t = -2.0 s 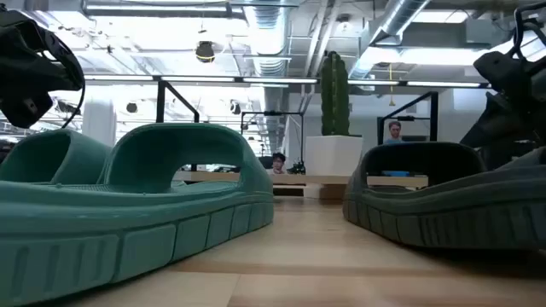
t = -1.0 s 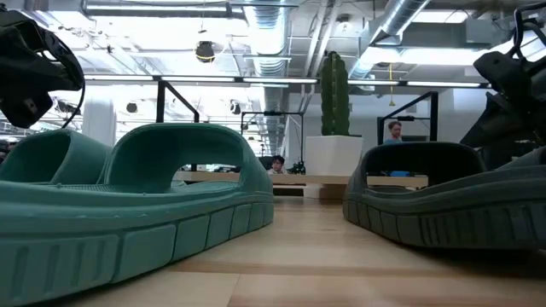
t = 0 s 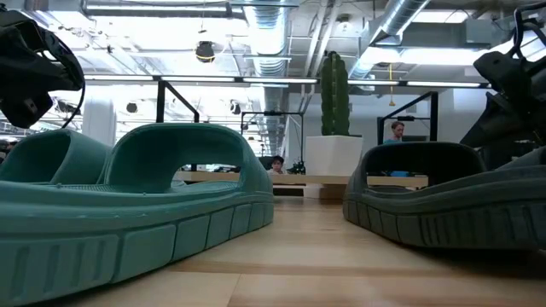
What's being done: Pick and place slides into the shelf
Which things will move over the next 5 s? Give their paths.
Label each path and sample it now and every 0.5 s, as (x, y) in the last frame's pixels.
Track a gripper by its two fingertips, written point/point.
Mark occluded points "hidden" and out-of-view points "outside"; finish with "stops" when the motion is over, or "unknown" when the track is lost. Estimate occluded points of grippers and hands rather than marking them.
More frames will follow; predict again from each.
robot's left gripper: (70, 84)/(68, 79) (76, 71)/(73, 66) (77, 41)/(75, 34) outside outside outside outside outside outside outside outside

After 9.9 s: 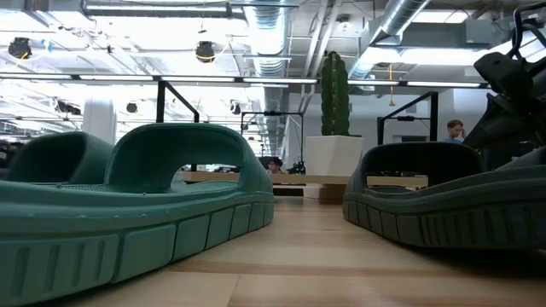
green slide sandal: (65, 177) (60, 162) (93, 96) (132, 75) (174, 82) (217, 90) (223, 107) (205, 130) (201, 142) (203, 144) (206, 147)
robot's left gripper: outside outside outside outside (230, 22)/(230, 22) (236, 65)/(236, 65) (228, 80)/(228, 80) (198, 109)/(198, 109) (196, 126)/(196, 126) (197, 128)/(197, 128) (203, 127)/(203, 127)

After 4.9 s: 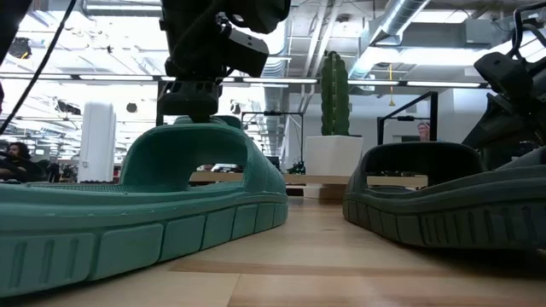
green slide sandal: (208, 145) (195, 153) stops
robot's left gripper: (202, 127)/(202, 128) (181, 147)/(181, 147) (184, 151)/(184, 154) (188, 144)/(184, 157) (172, 143)/(162, 160) (186, 113)/(170, 127) (160, 29)/(120, 16) (185, 12)/outside (215, 9)/outside (225, 47)/(191, 35) (218, 114)/(186, 124)

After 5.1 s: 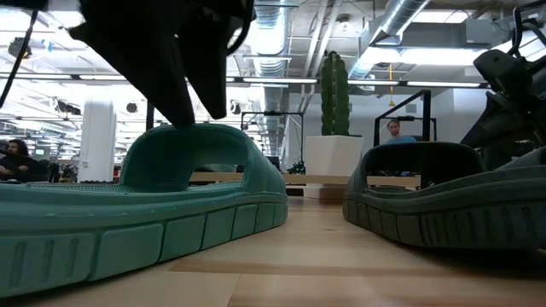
green slide sandal: (139, 210) (139, 210) (140, 209) (140, 205) (138, 206) (172, 96) (233, 46) (254, 48) (268, 61) (277, 87) (269, 123)
robot's left gripper: (219, 118)/(188, 129) (221, 132)/(189, 139) (229, 133)/(200, 139) (204, 171)/(171, 184) (181, 172)/(180, 172) (198, 70)/(198, 70) outside (258, 42)/(258, 42) (266, 63)/(266, 63) (280, 85)/(280, 85) (268, 119)/(268, 119)

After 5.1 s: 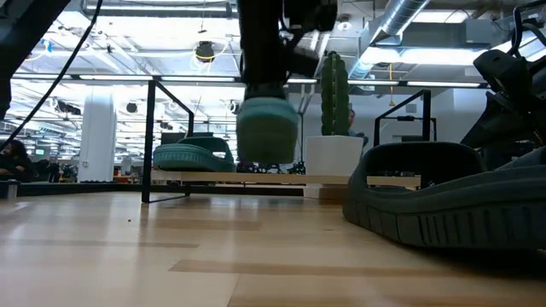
green slide sandal: (267, 130) (259, 142) (258, 143) (258, 144) (256, 147) (253, 151) stops
robot's left gripper: (267, 125)/(267, 125) (262, 132)/(262, 132) (261, 133)/(261, 133) (260, 133)/(260, 133) (259, 137)/(259, 138) (259, 140)/(258, 141) (259, 139)/(258, 142) (257, 138)/(256, 144) (255, 140)/(253, 146) (226, 127)/(220, 133) (210, 28)/(210, 26)

